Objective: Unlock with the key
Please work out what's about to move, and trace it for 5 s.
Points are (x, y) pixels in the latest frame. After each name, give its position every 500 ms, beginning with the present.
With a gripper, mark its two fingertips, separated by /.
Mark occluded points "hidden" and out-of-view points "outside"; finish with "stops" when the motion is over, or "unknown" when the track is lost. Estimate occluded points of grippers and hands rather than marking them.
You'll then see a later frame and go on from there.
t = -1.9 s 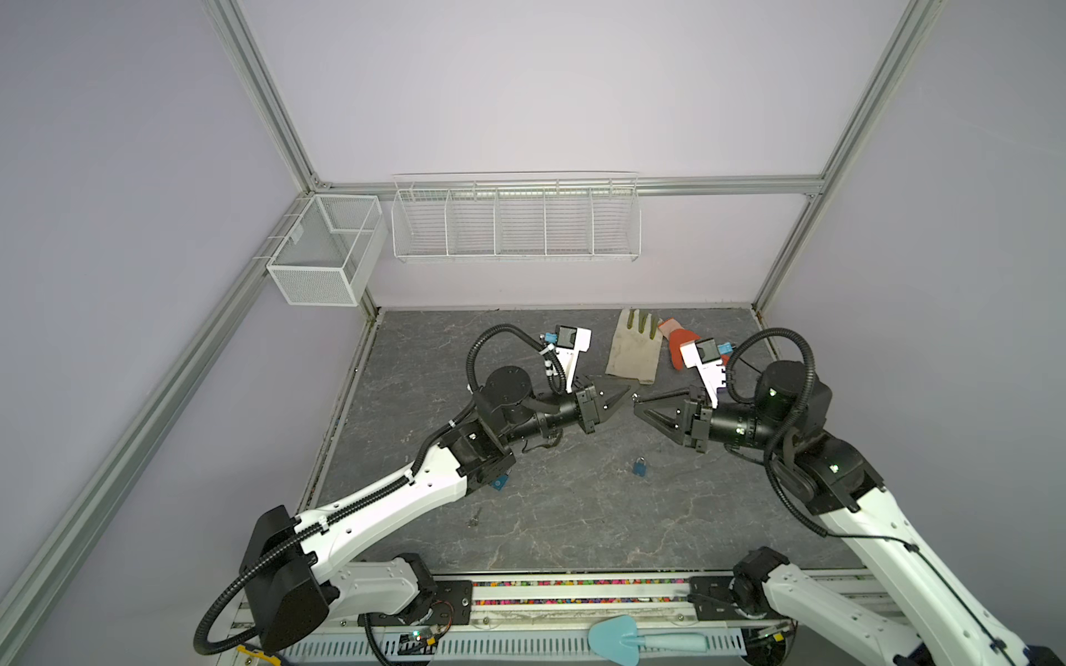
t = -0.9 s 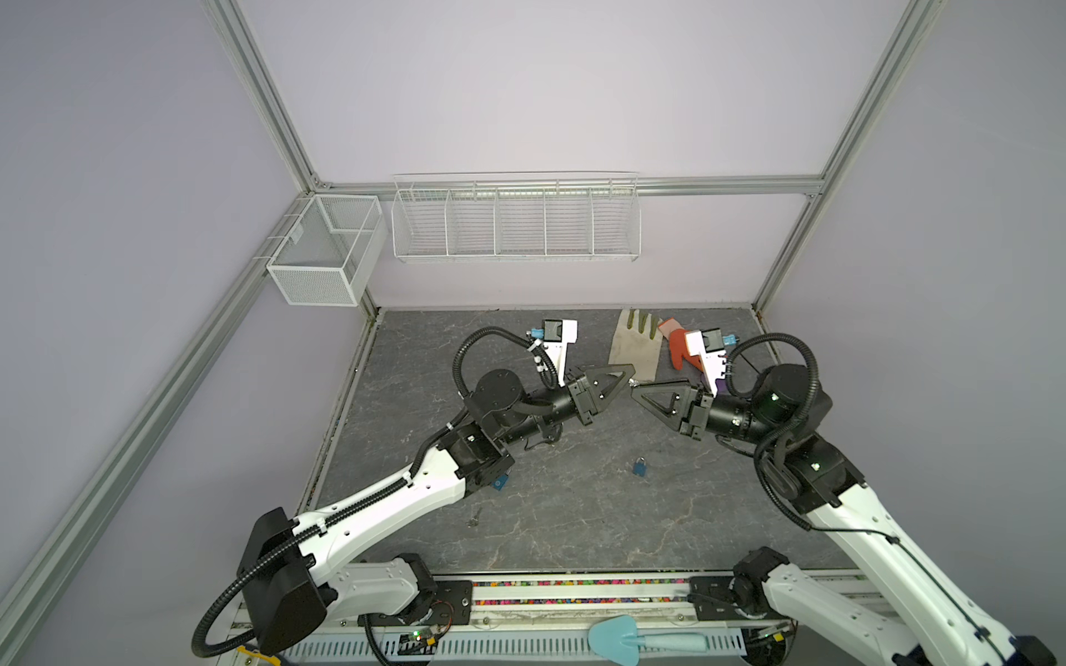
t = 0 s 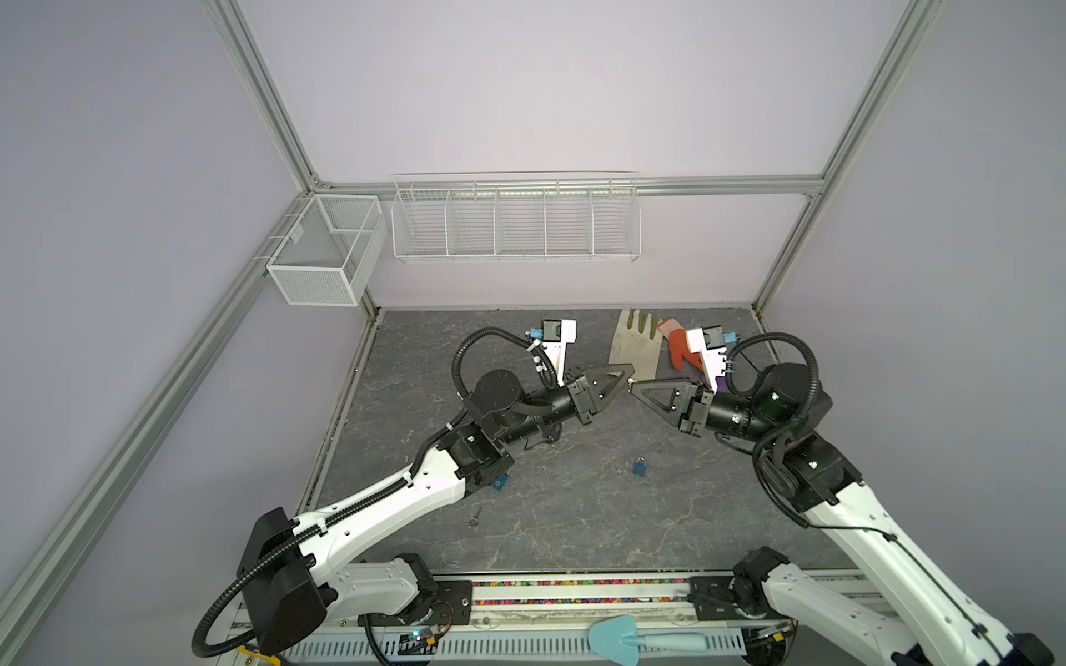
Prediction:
small silver key: (631, 381) (631, 381) (633, 384) (648, 402) hidden hidden hidden hidden hidden hidden hidden
robot's left gripper: (631, 369)/(632, 369) (631, 369)/(631, 369) (621, 366)/(631, 370) (600, 376)/(616, 377) (608, 439)/(629, 442) (632, 460)/(652, 468) (631, 463)/(649, 471) (633, 464)/(648, 471) (635, 463)/(646, 467) (624, 459)/(633, 461) (600, 428)/(609, 426)
robot's right gripper: (631, 389)/(631, 387) (631, 388)/(631, 387) (633, 393)/(634, 392) (651, 409)/(652, 409) (676, 452)/(677, 452) (696, 467)/(697, 468) (698, 466)/(699, 467) (697, 466)/(698, 467) (696, 465)/(697, 466) (695, 464)/(696, 465) (666, 449)/(667, 449)

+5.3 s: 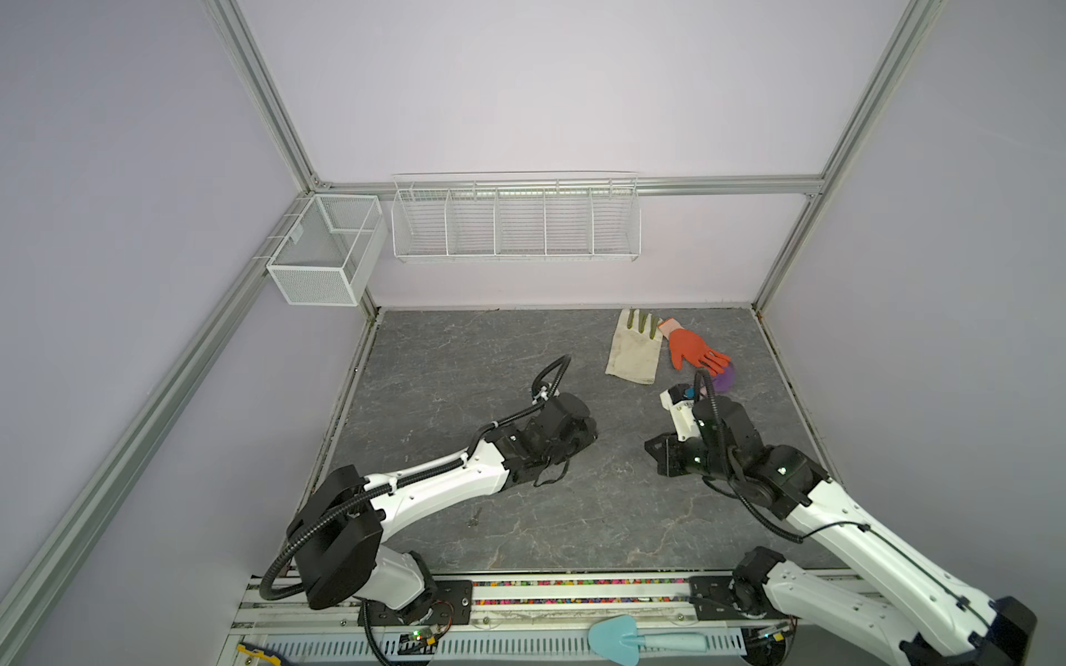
small blue padlock: hidden (587, 427) (583, 421) (581, 419) (578, 418) (575, 416) (575, 413) (575, 413) (574, 413) stops
robot's left gripper: (586, 429)/(593, 424) (583, 424)/(586, 417) (577, 420)/(580, 412) (575, 419)/(578, 411) (571, 419)/(575, 411) (569, 418)/(572, 411) (569, 413)/(573, 406) (570, 413)/(575, 406) (572, 416)/(576, 408) (569, 412)/(572, 405) (566, 404)/(569, 397)
robot's right gripper: (645, 446)/(646, 446) (610, 443)/(612, 443) (596, 432)/(598, 431) (592, 432)/(593, 432) (588, 430)/(590, 430) (584, 431)/(586, 430) (583, 427)/(585, 426) (583, 427)/(584, 427) (583, 424)/(585, 423) (580, 420)/(581, 420) (575, 413)/(576, 413)

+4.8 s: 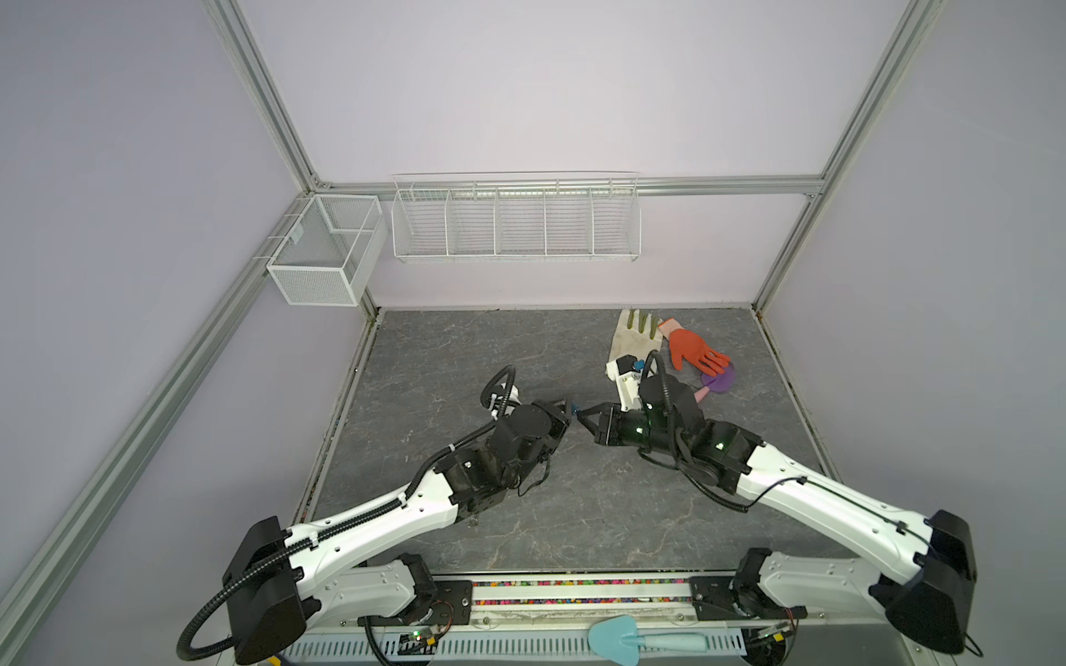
robot's left gripper: (567, 407)/(570, 400) (565, 399)/(568, 393) (567, 402)/(570, 395) (575, 410)/(581, 398) (564, 404)/(574, 390) (566, 406)/(575, 394) (570, 405)/(576, 396) (568, 401)/(574, 393) (551, 389)/(560, 388) (580, 408)/(590, 415) (588, 408)/(598, 415)
robot's right gripper: (577, 416)/(578, 416) (574, 410)/(575, 410) (578, 412)/(579, 412) (578, 411)/(580, 411) (573, 412)/(574, 411) (577, 415)/(578, 414) (579, 415)/(580, 414) (573, 415)/(587, 409) (612, 401)/(650, 390) (591, 415)/(634, 400) (582, 403)/(627, 392)

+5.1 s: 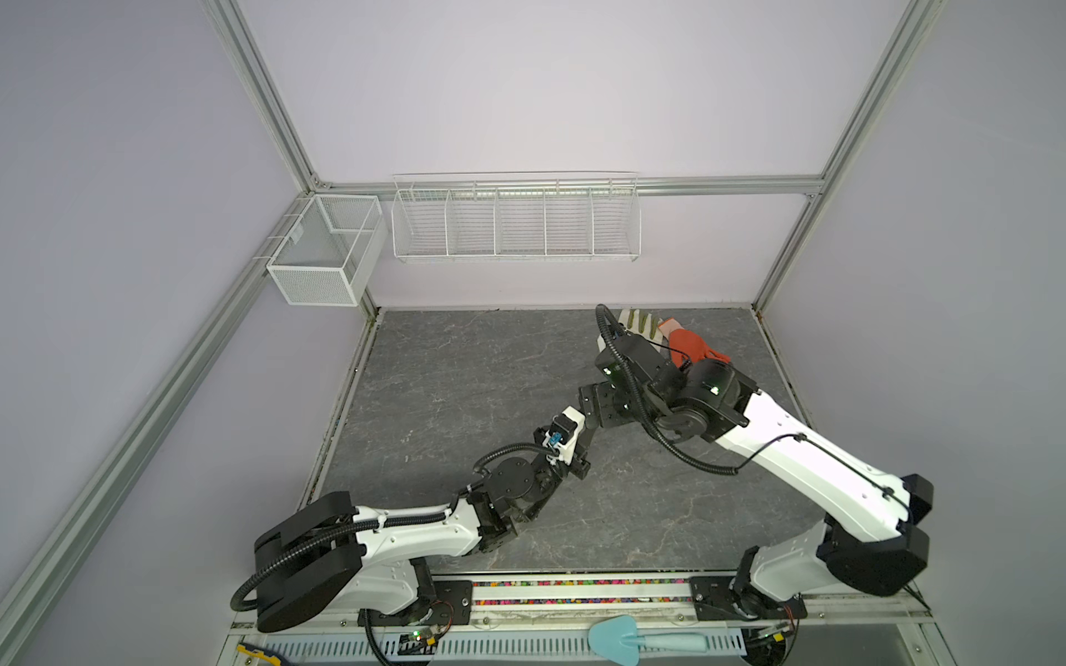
robot's left gripper: (589, 409)/(599, 416) (586, 408)/(597, 415) (586, 410)/(596, 417) (587, 413)/(597, 421) (589, 424)/(598, 433) (589, 426)/(598, 435) stops
robot's right gripper: (581, 400)/(627, 390) (588, 397)/(633, 386) (596, 398)/(641, 386) (609, 415)/(644, 387) (598, 434)/(602, 414) (597, 439)/(598, 428) (601, 439)/(601, 429) stops

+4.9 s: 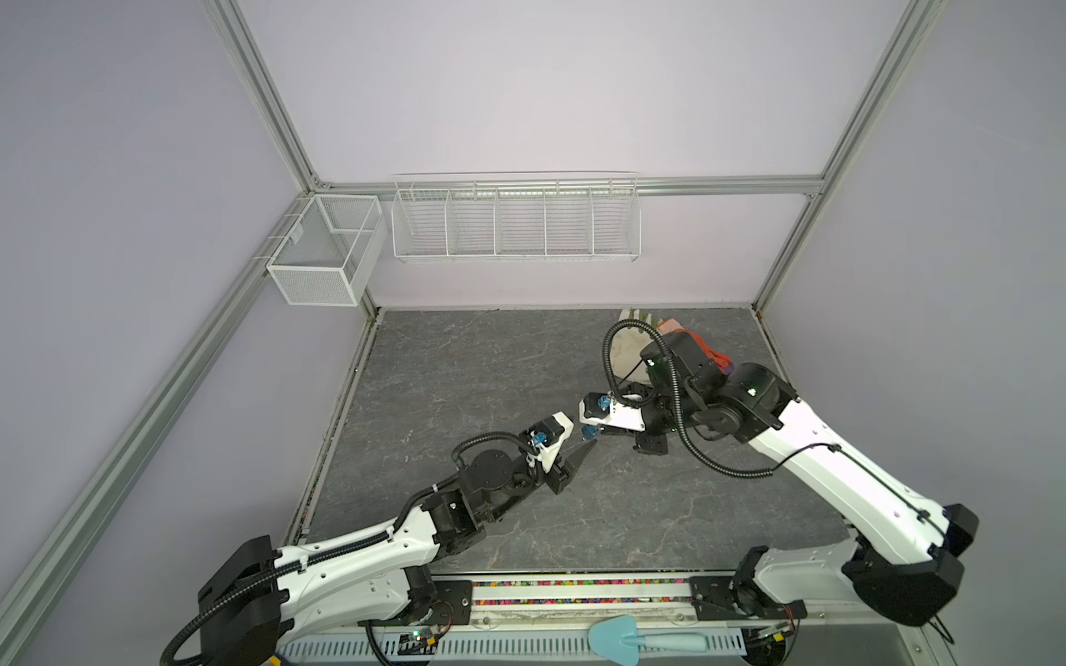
small blue padlock: (590, 431) (590, 430) (593, 430) (591, 426) (589, 422) (587, 418) (580, 410) (600, 408) hidden hidden hidden
robot's left gripper: (574, 419)/(595, 441) (581, 421)/(598, 440) (585, 421)/(598, 436) (587, 424)/(597, 435) (586, 421)/(595, 431) (584, 416)/(593, 424) (575, 406)/(584, 413) (593, 407)/(603, 412) (617, 454)/(627, 456) stops
robot's right gripper: (604, 432)/(604, 430) (604, 432)/(603, 430) (605, 432)/(605, 430) (605, 432)/(605, 430) (604, 428)/(604, 426) (601, 424)/(601, 421) (603, 438)/(604, 421) (634, 407)/(660, 380) (668, 415)/(701, 421) (678, 412)/(711, 424) (677, 410)/(710, 422)

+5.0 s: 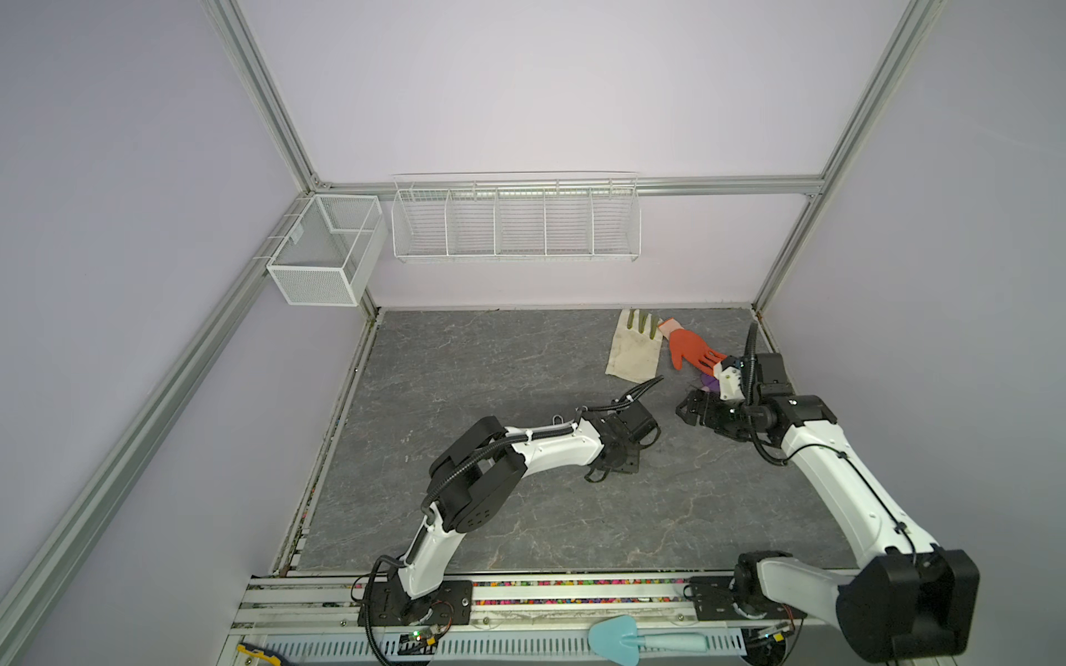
robot's left gripper: (614, 461)/(628, 463) (611, 447)/(629, 449) (548, 413)/(570, 415) (482, 427)/(505, 424) (482, 451)/(504, 447) (467, 475)/(488, 467) (458, 520)/(475, 506) (459, 532)/(471, 520) (465, 530)/(471, 523) (470, 525)/(471, 524) (483, 509)/(484, 508)
robot's right gripper: (677, 411)/(710, 422) (675, 412)/(708, 422) (624, 435)/(655, 434) (560, 485)/(591, 472) (552, 483)/(584, 471) (548, 488)/(580, 475) (550, 496)/(582, 482) (551, 496)/(584, 482) (551, 496)/(584, 483) (552, 498)/(584, 484) (554, 486)/(585, 476)

